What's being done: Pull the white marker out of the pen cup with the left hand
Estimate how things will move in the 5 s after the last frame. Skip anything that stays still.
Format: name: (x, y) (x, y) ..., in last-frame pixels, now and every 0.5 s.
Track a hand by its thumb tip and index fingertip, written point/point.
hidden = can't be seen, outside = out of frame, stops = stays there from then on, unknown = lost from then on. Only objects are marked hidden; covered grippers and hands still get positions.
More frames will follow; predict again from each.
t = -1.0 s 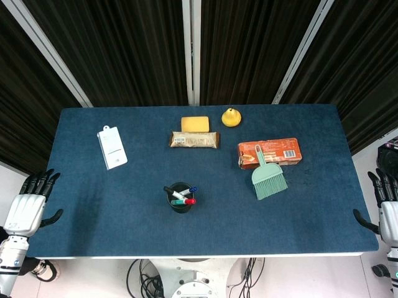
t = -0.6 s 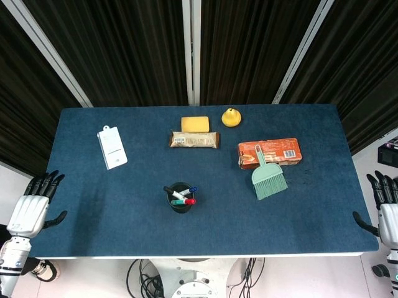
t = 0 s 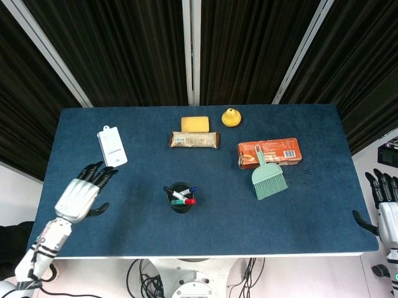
white marker with black cap: (177, 195) (177, 195) (177, 195) (177, 195) (177, 195) (177, 195) (177, 194) (172, 188) (160, 173) (146, 176) (137, 181)
left robot hand: (108, 204)/(118, 170) (139, 194)/(149, 171) (155, 195)/(164, 177) (164, 195)/(170, 183) (166, 193)/(168, 187) (166, 192)/(167, 187) (168, 192)/(168, 188) (164, 187)/(164, 182) (150, 174)/(151, 168) (139, 175)/(146, 157) (99, 175)/(101, 142)
right robot hand: (354, 211)/(366, 173) (356, 212)/(369, 173) (357, 212)/(370, 173) (357, 212)/(370, 173) (359, 212)/(373, 174) (360, 212)/(374, 173) (359, 212)/(372, 173) stops

